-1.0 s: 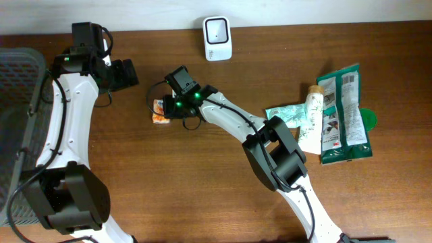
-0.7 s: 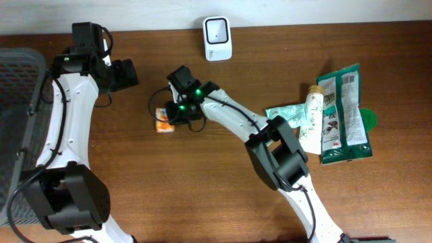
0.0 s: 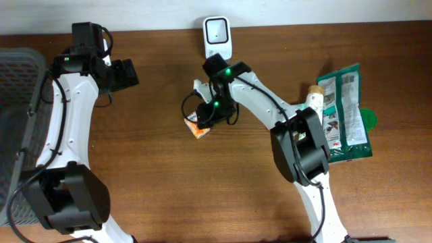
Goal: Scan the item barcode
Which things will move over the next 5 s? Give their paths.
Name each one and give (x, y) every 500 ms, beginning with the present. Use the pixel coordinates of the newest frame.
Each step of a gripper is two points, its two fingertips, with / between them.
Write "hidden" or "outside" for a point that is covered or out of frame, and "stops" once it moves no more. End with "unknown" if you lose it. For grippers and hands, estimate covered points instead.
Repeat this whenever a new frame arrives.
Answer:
small orange tissue packet: (197, 125) (200, 113) (214, 97) (231, 80) hidden hidden hidden hidden (297, 109) stops
right gripper: (202, 127)/(196, 117) (207, 116)/(203, 107) (221, 100)/(218, 91) (238, 84)/(235, 73) (218, 42)/(224, 37) (212, 33)/(221, 29) (221, 44)/(230, 41) (265, 91)/(275, 91) (298, 99)/(307, 94) (307, 92)/(315, 78) (306, 111)/(327, 102)

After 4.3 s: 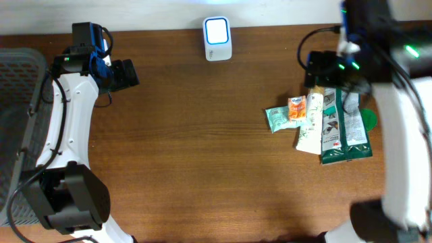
left gripper: (131, 61)/(138, 83) (131, 61)/(138, 83) (131, 61)/(138, 83) (131, 61)/(138, 83) (140, 63)/(147, 88) (149, 66)/(157, 93) (149, 77)/(160, 102) (108, 127)/(137, 129) (84, 160)/(124, 147) stops
right gripper: (308, 84)/(311, 69) (306, 103)/(322, 93) (305, 123)/(333, 117) (304, 143)/(345, 140) (302, 144)/(343, 141) (301, 145)/(340, 142) stops

